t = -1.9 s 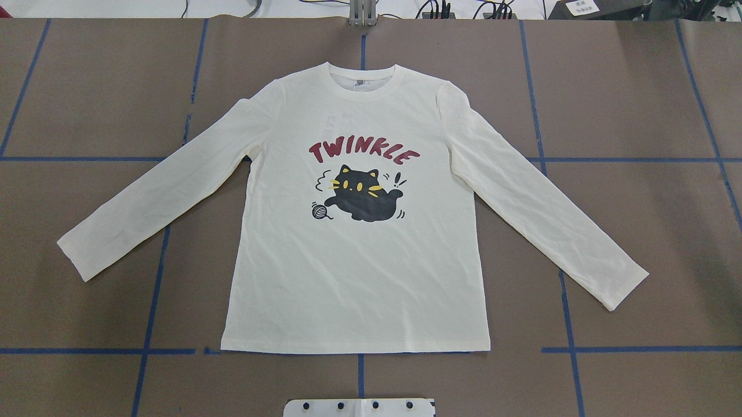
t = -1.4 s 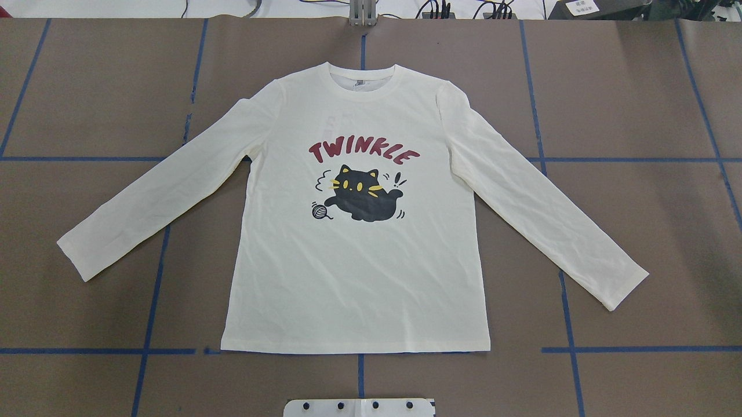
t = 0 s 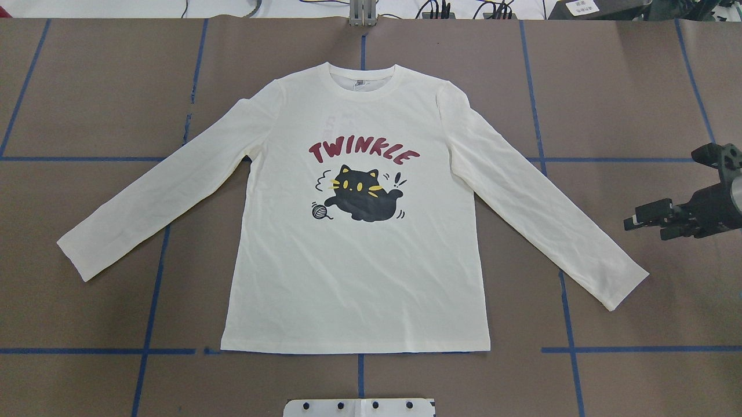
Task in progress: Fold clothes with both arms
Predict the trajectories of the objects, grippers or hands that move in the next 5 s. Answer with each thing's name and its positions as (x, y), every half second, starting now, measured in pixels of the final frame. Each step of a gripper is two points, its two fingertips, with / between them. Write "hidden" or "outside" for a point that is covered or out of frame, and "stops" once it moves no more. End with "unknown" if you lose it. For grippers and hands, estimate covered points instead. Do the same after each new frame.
white long-sleeve cat shirt: (356, 211) (356, 211) (356, 211) (356, 211) (356, 211) (355, 211) (349, 209) (340, 209) (334, 209) stops
robot's right gripper: (626, 225)/(660, 234) (623, 250)/(655, 262) (631, 266)/(659, 277) (633, 269)/(658, 278) (640, 274)/(645, 276) (627, 266)/(627, 266) (579, 217)/(579, 217) (456, 115)/(456, 115) (320, 100)/(321, 100) (282, 139)/(283, 139) (282, 132)/(283, 132)

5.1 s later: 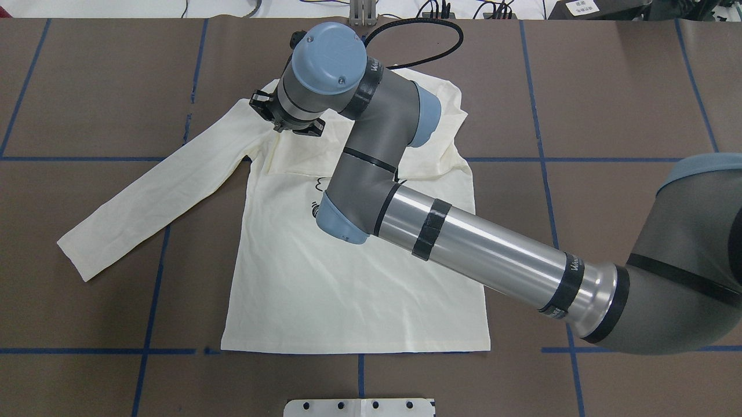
robot's left gripper: outside outside outside outside/(36, 197) (34, 223)/(69, 215) (50, 229)/(81, 222) (56, 239)/(87, 234) (51, 241)/(82, 236) (54, 243)/(83, 238) (63, 243)/(78, 240) (79, 237)/(80, 237)
robot's right gripper: (278, 127)/(279, 127) (263, 116)/(271, 120) (248, 101)/(285, 119) (358, 110)/(397, 132) (441, 109)/(478, 130) (458, 112)/(495, 132) stops

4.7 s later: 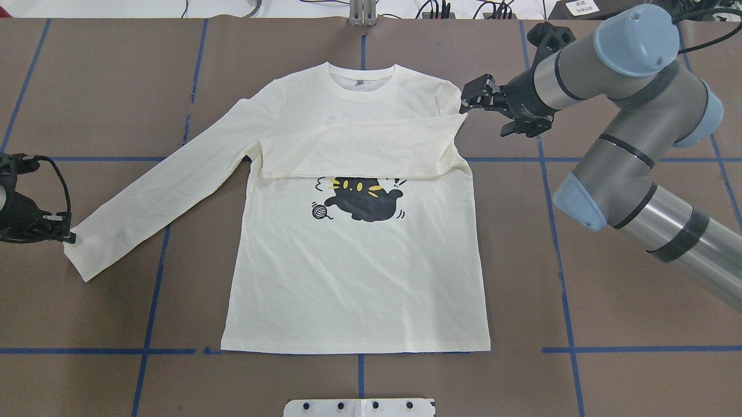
white long-sleeve cat shirt: (332, 211) (334, 211) (341, 210) (348, 209) (353, 209) stops
robot's left gripper: (73, 240)/(75, 240) (86, 235)/(87, 235) (156, 186)/(157, 186) (253, 103)/(254, 102) (352, 30)/(353, 29) (408, 72)/(409, 71) (430, 90)/(431, 90) (442, 97)/(443, 97) (441, 105)/(455, 98) (425, 119)/(456, 103) (338, 145)/(366, 131)
robot's right gripper: (463, 111)/(500, 131) (464, 111)/(501, 131) (482, 111)/(519, 133) (521, 116)/(558, 136) (558, 124)/(597, 143) (596, 121)/(635, 140) (603, 125)/(641, 143) (604, 127)/(642, 145) (604, 126)/(642, 145) (585, 136)/(622, 157) (518, 202)/(556, 227)

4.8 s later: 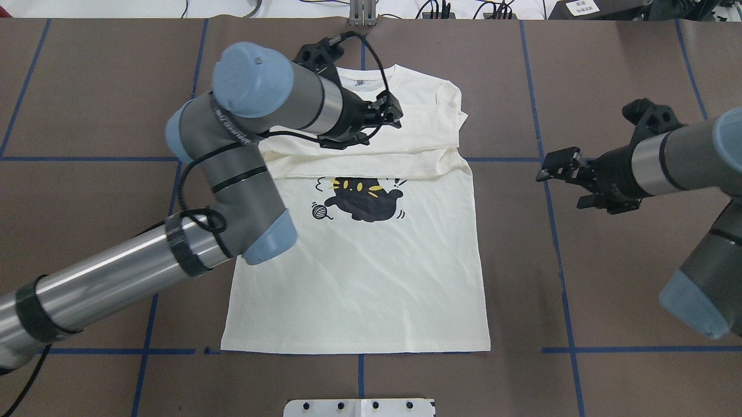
robot's left gripper: (369, 138)/(398, 123) (283, 161)/(310, 148) (268, 167)/(296, 155) (268, 167)/(296, 154) (268, 166)/(296, 154) (267, 165)/(295, 152) (266, 164)/(294, 151) (245, 214)/(274, 199) (210, 300)/(239, 287) (208, 333)/(233, 322) (211, 343)/(234, 333)
robot's right gripper: (539, 177)/(577, 201) (484, 260)/(520, 286) (472, 322)/(504, 350) (474, 335)/(504, 361) (472, 336)/(501, 361) (475, 340)/(494, 357) (482, 345)/(482, 346) stops

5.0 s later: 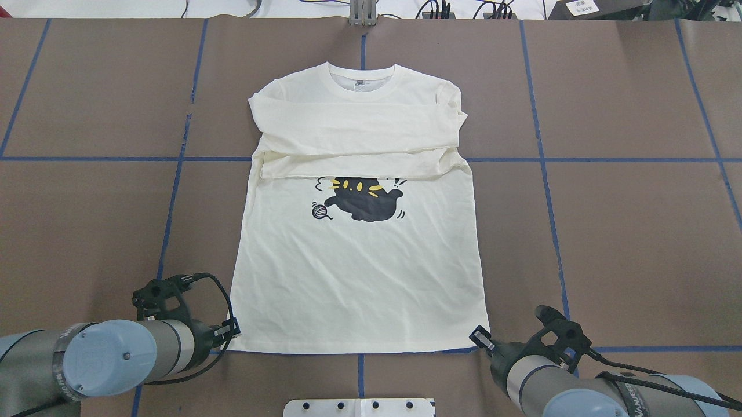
white long-sleeve cat shirt: (357, 213) (357, 213) (357, 213) (358, 212) (359, 210) (360, 208) (360, 192) (358, 171) (356, 162) stops
robot's left gripper: (211, 342)/(234, 333) (214, 351)/(235, 342) (226, 348)/(226, 347) (231, 351)/(231, 351) (233, 373)/(234, 373) (233, 307)/(234, 307) (244, 210)/(244, 210) (233, 156)/(233, 156) (236, 123)/(236, 123) (239, 120)/(240, 120) (241, 119)/(241, 119)
robot's right gripper: (484, 340)/(484, 340) (485, 340)/(485, 341) (485, 340)/(485, 341) (484, 342)/(484, 342) (493, 361)/(494, 361) (491, 293)/(491, 293) (491, 195)/(491, 195) (481, 149)/(482, 149) (461, 121)/(462, 121) (462, 111)/(462, 112) (460, 108)/(461, 108)

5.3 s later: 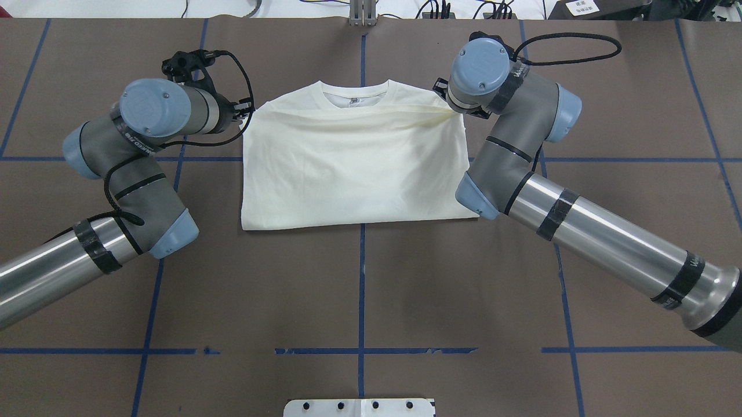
white long-sleeve cat shirt: (356, 158) (356, 158) (356, 158) (356, 158) (356, 158) (356, 158) (385, 188) (422, 267) (438, 316) stops
robot's left gripper: (238, 116)/(241, 115) (228, 107)/(245, 102) (222, 114)/(241, 109) (221, 116)/(239, 111) (219, 117)/(237, 112) (217, 118)/(236, 113) (218, 118)/(236, 112) (236, 129)/(254, 122) (272, 185)/(292, 175) (293, 260)/(318, 246) (291, 284)/(315, 271)
robot's right gripper: (458, 107)/(459, 107) (438, 96)/(463, 111) (454, 153)/(486, 179) (457, 186)/(485, 213) (459, 191)/(483, 214) (469, 199)/(472, 202) (492, 234)/(493, 235) (495, 386)/(496, 387) outside (488, 355)/(530, 392) (505, 291)/(544, 327)

